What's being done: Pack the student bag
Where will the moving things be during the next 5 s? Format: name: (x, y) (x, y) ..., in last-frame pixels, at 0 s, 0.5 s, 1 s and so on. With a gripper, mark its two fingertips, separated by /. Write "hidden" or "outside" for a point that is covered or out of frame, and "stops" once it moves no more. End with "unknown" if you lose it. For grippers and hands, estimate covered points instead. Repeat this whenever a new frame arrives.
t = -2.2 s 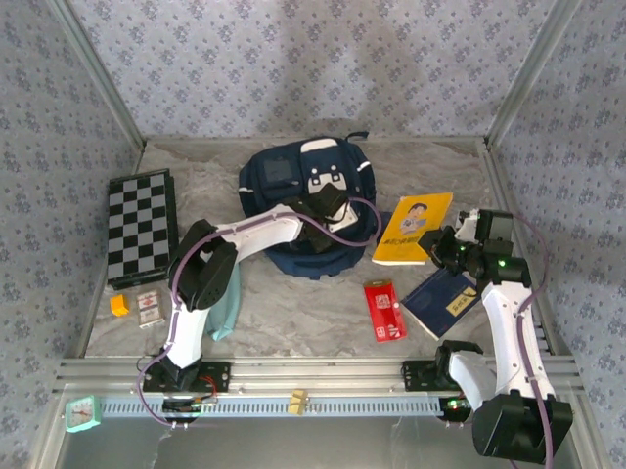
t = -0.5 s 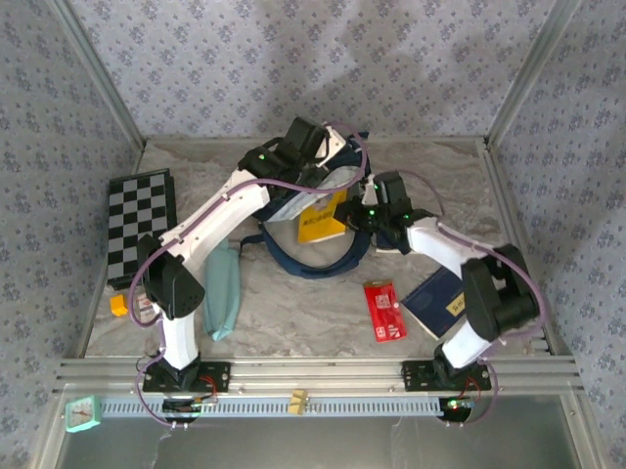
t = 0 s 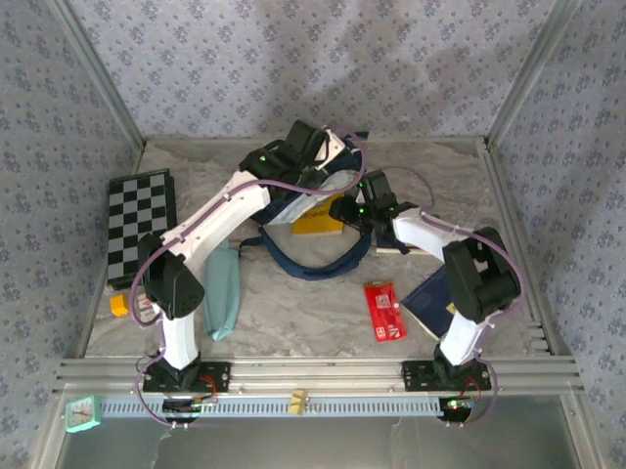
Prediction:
navy backpack: (309, 204) (303, 204) (297, 203) (279, 202) stops
yellow book: (319, 205) (314, 202) (310, 198) (298, 194) (296, 194) hidden hidden hidden hidden hidden hidden
robot's left gripper: (311, 165)/(312, 166) (310, 168)/(310, 169) (296, 169)/(297, 169) (276, 186)/(276, 187) (280, 191)/(280, 192) (302, 192)/(319, 206) (342, 204)/(362, 211) (366, 207)/(385, 209) (382, 233)/(399, 235) (379, 258)/(396, 261) (358, 232)/(377, 233)
robot's right gripper: (332, 211)/(344, 217) (323, 242)/(324, 242) (322, 215)/(325, 215) (340, 212)/(352, 215) (401, 243)/(418, 257) (400, 232)/(408, 240) (402, 238)/(408, 245) (415, 245)/(426, 258) (419, 242)/(429, 256) (427, 230)/(435, 240) (427, 221)/(439, 235)

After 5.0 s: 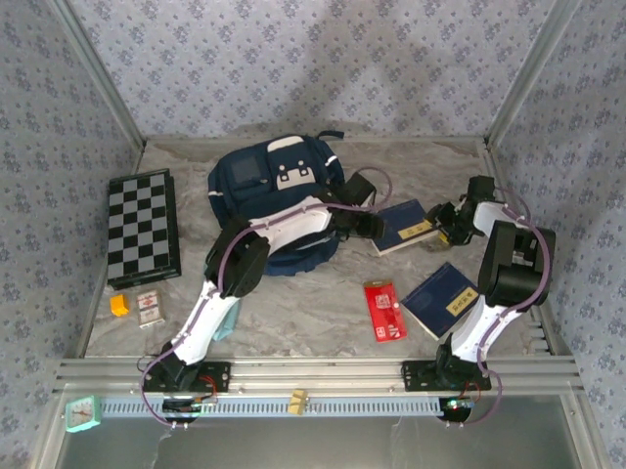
blue book with yellow label: (404, 227) (398, 227) (399, 228) (402, 233) (404, 237) (406, 242) (404, 242) (400, 241) (400, 240) (401, 237) (394, 221)
robot's left gripper: (358, 232)/(377, 234) (366, 191)/(386, 191) (365, 211)/(384, 210) (379, 250)/(394, 253) (370, 242)/(384, 241) (372, 240)/(386, 239) (374, 241)/(387, 241) (373, 242)/(386, 241) (373, 242)/(385, 241) (371, 240)/(384, 239) (340, 206)/(359, 203)
robot's right gripper: (428, 221)/(439, 234) (410, 233)/(424, 247) (408, 232)/(421, 246) (413, 226)/(426, 240) (416, 232)/(432, 246) (414, 238)/(431, 252) (415, 246)/(431, 258) (406, 241)/(420, 252) (410, 238)/(416, 244) (413, 238)/(414, 238) (421, 216)/(421, 216)

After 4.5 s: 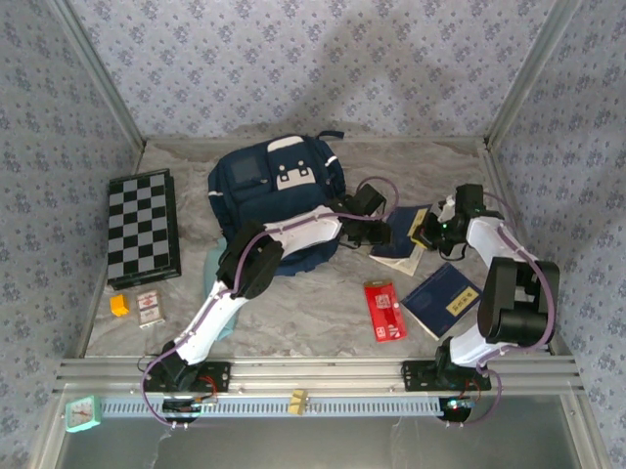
blue book with yellow label: (401, 237) (394, 221) (388, 204) (378, 194) (365, 190) (360, 181) (365, 176) (358, 172) (355, 179) (380, 203) (389, 214)
robot's left gripper: (371, 240)/(384, 239) (341, 206)/(360, 203) (331, 205)/(348, 196) (346, 194)/(358, 185) (347, 194)/(351, 191) (345, 185)/(347, 183) (350, 180)/(352, 178) (343, 181)/(345, 179) (340, 187)/(344, 185) (304, 218)/(320, 223) (307, 240)/(318, 248)
robot's right gripper: (413, 238)/(414, 239) (421, 216)/(421, 216) (409, 204)/(409, 204) (383, 190)/(383, 190) (378, 193)/(378, 193) (375, 193)/(389, 207) (364, 180)/(371, 199) (370, 181)/(374, 192) (372, 194)/(372, 195) (393, 215)/(394, 216) (402, 227)/(403, 228)

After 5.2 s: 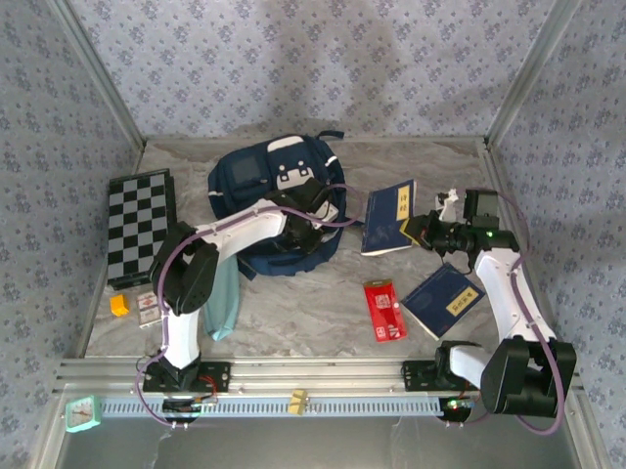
blue book with yellow label: (389, 218) (368, 223) (328, 219) (307, 204) (302, 204) (299, 201) (298, 197) (299, 197) hidden hidden hidden
blue book with yellow label: (443, 300) (443, 300) (443, 300) (443, 300) (443, 300) (443, 300) (443, 300) (443, 300) (443, 300) (439, 296) (429, 287)
robot's left gripper: (309, 239)/(312, 242) (305, 209)/(305, 209) (298, 174)/(299, 174) (299, 174)/(300, 174) (299, 175)/(300, 175) (300, 177)/(301, 177) (296, 175)/(297, 175) (293, 207)/(294, 208) (318, 222)/(338, 229) (349, 246)/(368, 249) (359, 245)/(378, 248)
robot's right gripper: (402, 229)/(403, 230) (395, 233)/(396, 234) (341, 232)/(342, 233) (315, 201)/(316, 202) (320, 213)/(330, 216) (309, 235)/(309, 235) (303, 221)/(306, 221) (349, 213)/(361, 215) (396, 245)/(420, 255) (441, 274)/(468, 299) (451, 291)/(472, 322)

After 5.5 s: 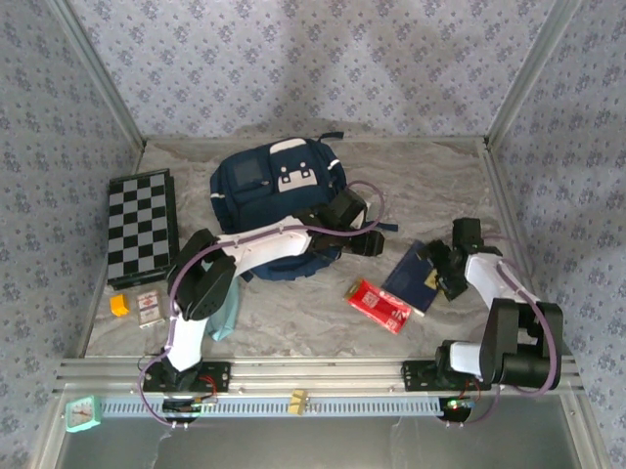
blue book with yellow label: (419, 278) (415, 273) (411, 269) (408, 267) (405, 265) (406, 265) (405, 264) (410, 253) (416, 239) (423, 226) (403, 207)
robot's left gripper: (360, 245)/(379, 247) (365, 250)/(380, 250) (375, 259)/(390, 259) (378, 261)/(388, 261) (378, 261)/(387, 260) (378, 261)/(386, 260) (378, 261)/(387, 260) (378, 261)/(387, 260) (377, 258)/(388, 257) (351, 218)/(370, 214) (353, 209)/(369, 201)
robot's right gripper: (423, 259)/(442, 288) (424, 259)/(442, 282) (415, 275)/(431, 292) (410, 272)/(424, 289) (409, 266)/(422, 282) (411, 271)/(427, 289) (409, 268)/(422, 282) (411, 269)/(417, 275) (420, 265)/(421, 266) (427, 235)/(428, 236) (412, 219)/(413, 219)

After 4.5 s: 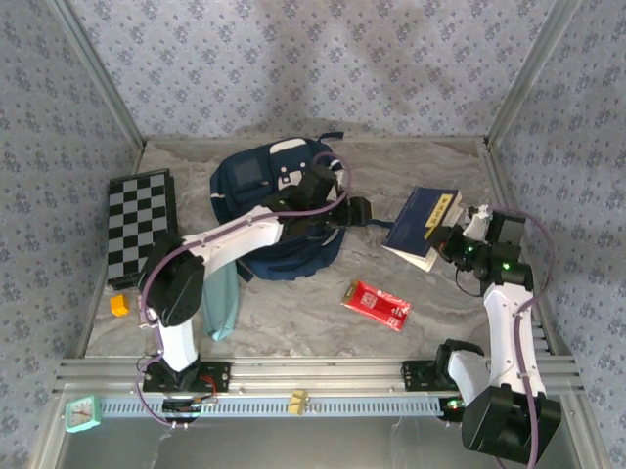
blue book with yellow label: (423, 226) (403, 207) (393, 201) (389, 196) (390, 191) (388, 190) (390, 192) (393, 194) (396, 195) (403, 213) (398, 222)
robot's left gripper: (351, 218)/(370, 214) (353, 209)/(369, 201) (370, 208)/(378, 203) (377, 208)/(378, 207) (379, 199)/(381, 197) (377, 197)/(379, 196) (379, 199)/(381, 198) (376, 200)/(378, 199) (354, 209)/(365, 207) (314, 240)/(333, 250) (316, 241)/(316, 241)
robot's right gripper: (427, 235)/(428, 236) (412, 218)/(412, 219) (401, 214)/(402, 215) (402, 216)/(404, 219) (404, 219)/(416, 236) (402, 203)/(409, 219) (398, 202)/(402, 219) (402, 203)/(403, 207) (411, 209)/(411, 209) (418, 227)/(418, 228) (414, 231)/(415, 232)

